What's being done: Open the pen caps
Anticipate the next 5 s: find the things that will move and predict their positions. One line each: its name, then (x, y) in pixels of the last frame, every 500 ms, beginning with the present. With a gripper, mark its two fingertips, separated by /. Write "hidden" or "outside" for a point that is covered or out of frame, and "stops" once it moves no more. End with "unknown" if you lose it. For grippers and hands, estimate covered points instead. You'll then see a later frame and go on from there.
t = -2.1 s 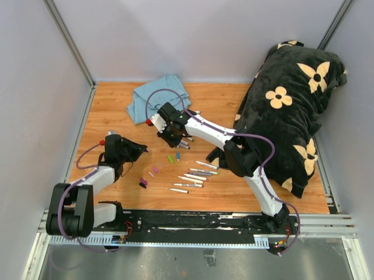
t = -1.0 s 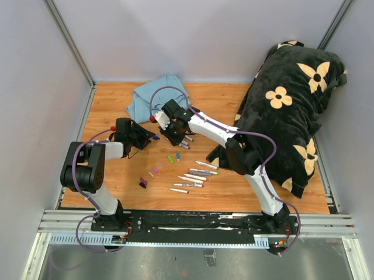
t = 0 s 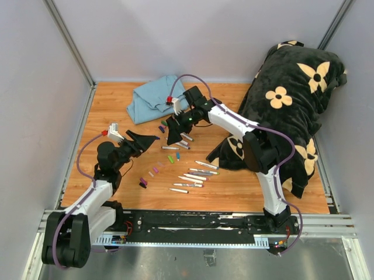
white pen with green tip: hidden hidden hidden (186, 117) (186, 117) (186, 117) (186, 117) (186, 117) (186, 117) (193, 124) (197, 127)
green pen cap: hidden hidden hidden hidden hidden hidden hidden hidden (196, 120) (203, 127) (208, 130)
robot's left gripper: (150, 141)/(156, 136) (150, 145)/(152, 143) (150, 149)/(153, 147) (145, 139)/(151, 137) (129, 133)/(145, 134) stops
robot's right gripper: (168, 144)/(175, 135) (171, 146)/(178, 136) (186, 130)/(194, 119) (195, 122)/(199, 111) (196, 121)/(199, 107) (193, 120)/(197, 109) (191, 118)/(195, 112) (191, 117)/(194, 113) (192, 119)/(193, 117) (197, 126)/(198, 125) (203, 130)/(205, 126)

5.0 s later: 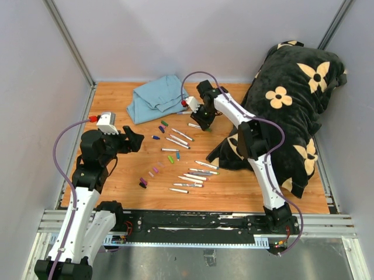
white pen with green tip: (198, 127) (197, 127) (198, 126) (199, 116) (199, 102) (198, 101) (198, 101) (182, 117) (188, 133) (193, 146) hidden
green pen cap: (208, 129) (208, 130) (208, 131) (206, 126) (203, 117) (200, 115) (201, 115) (184, 131) (185, 145) (187, 157) hidden
robot's left gripper: (127, 135)/(143, 135) (127, 135)/(143, 135) (131, 135)/(146, 137) (159, 139)/(168, 141) (185, 126)/(193, 125) (200, 117)/(204, 116) (203, 117)/(203, 117) (185, 133)/(186, 133) (183, 150)/(183, 150) (188, 161)/(188, 161) (190, 168)/(191, 168)
robot's right gripper: (203, 130)/(205, 126) (200, 131)/(202, 127) (200, 131)/(201, 130) (205, 112)/(206, 112) (200, 107)/(200, 107) (198, 107)/(198, 107) (198, 107)/(198, 107) (204, 112)/(206, 107) (212, 139)/(211, 115) (207, 160)/(195, 145) (200, 157)/(196, 154)

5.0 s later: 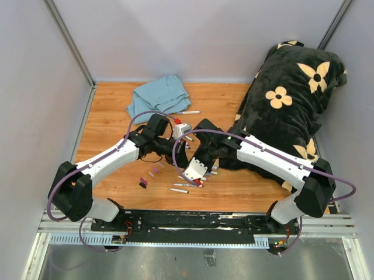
white pen with green tip: hidden hidden hidden (194, 143) (192, 144) (191, 144) (189, 147) (189, 147) (189, 147) (189, 148) (162, 143)
green pen cap: hidden hidden hidden (183, 134) hidden hidden hidden hidden (142, 141) (144, 139) (142, 132)
robot's left gripper: (190, 168)/(191, 168) (184, 155)/(191, 162) (178, 144)/(186, 150) (176, 130)/(180, 130) (181, 129)/(184, 128) (183, 130)/(183, 130) (152, 107)/(153, 107) (142, 135)/(143, 134) (141, 142)/(142, 141) (138, 143)/(142, 136) (115, 128)/(124, 115)
robot's right gripper: (200, 157)/(197, 154) (203, 154)/(201, 151) (202, 144)/(202, 141) (191, 144)/(191, 143) (187, 147)/(188, 145) (187, 147)/(187, 145) (187, 150)/(187, 148) (187, 150)/(188, 149) (187, 150)/(188, 149) (187, 152)/(188, 150) (162, 146)/(163, 145)

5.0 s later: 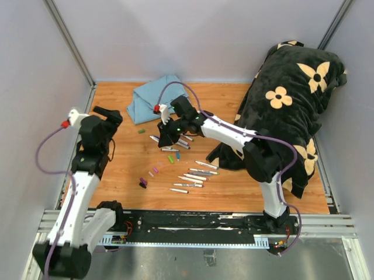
white pen with green tip: (160, 142) (155, 146) (154, 148) stops
white pen with lavender tip: (189, 112) (189, 112) (189, 112) (189, 112) hidden hidden hidden (189, 117) (202, 128) (209, 133) (209, 133)
lavender pen cap: hidden (180, 113) (180, 113) (180, 113) hidden hidden hidden (180, 114) (193, 123) (200, 128) (199, 128)
robot's left gripper: (107, 124)/(116, 111) (87, 135)/(106, 124) (86, 135)/(106, 124) (86, 135)/(106, 124) (87, 135)/(107, 124) (88, 134)/(108, 124) (89, 133)/(109, 123) (90, 133)/(109, 123) (98, 130)/(119, 124) (109, 128)/(129, 126) (129, 127)/(145, 128)
robot's right gripper: (159, 146)/(160, 144) (152, 152)/(153, 151) (154, 151)/(156, 149) (152, 149)/(155, 145) (164, 132)/(169, 125) (186, 118)/(195, 108) (187, 120)/(195, 110) (192, 119)/(193, 117) (208, 131)/(208, 130) (213, 136)/(214, 134) (211, 136)/(212, 134)

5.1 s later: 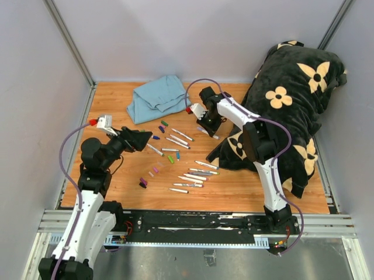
white pen with lavender tip: (209, 134) (205, 133) (200, 132) (192, 133) (190, 135) (190, 135) (188, 138) (187, 138) (187, 138) (187, 138) (178, 142)
lavender pen cap: (199, 128) (196, 126) (191, 125) (183, 123) hidden hidden hidden hidden hidden hidden (134, 134)
robot's left gripper: (139, 131)/(152, 132) (162, 147)/(171, 146) (166, 140)/(174, 137) (174, 125)/(181, 122) (182, 124)/(183, 124) (184, 124)/(184, 123) (164, 110)/(164, 110) (136, 122)/(137, 121) (133, 137)/(134, 136) (130, 140)/(135, 133) (122, 131)/(127, 123)
robot's right gripper: (211, 136)/(212, 135) (210, 135)/(211, 134) (201, 134)/(202, 133) (193, 136)/(194, 135) (190, 138)/(191, 137) (188, 142)/(189, 138) (182, 143)/(182, 142) (183, 146)/(183, 145) (183, 146)/(183, 145) (183, 146)/(183, 145) (178, 149)/(178, 148)

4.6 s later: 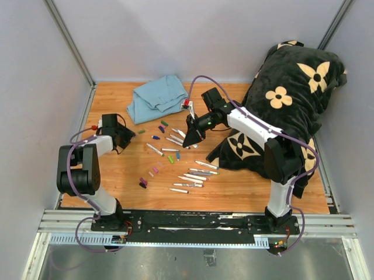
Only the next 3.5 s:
white pen with lavender tip: (187, 138) (174, 144) (150, 153) stops
robot's left gripper: (130, 141)/(134, 134) (107, 123)/(120, 110) (85, 135)/(106, 125) (85, 135)/(106, 125) (85, 135)/(106, 125) (86, 135)/(107, 125) (99, 129)/(120, 124) (125, 102)/(141, 99)
robot's right gripper: (183, 146)/(183, 145) (170, 151)/(171, 150) (149, 158)/(150, 157) (149, 152)/(151, 150) (148, 152)/(151, 150) (156, 146)/(163, 137) (213, 136)/(222, 116) (253, 103)/(276, 88)

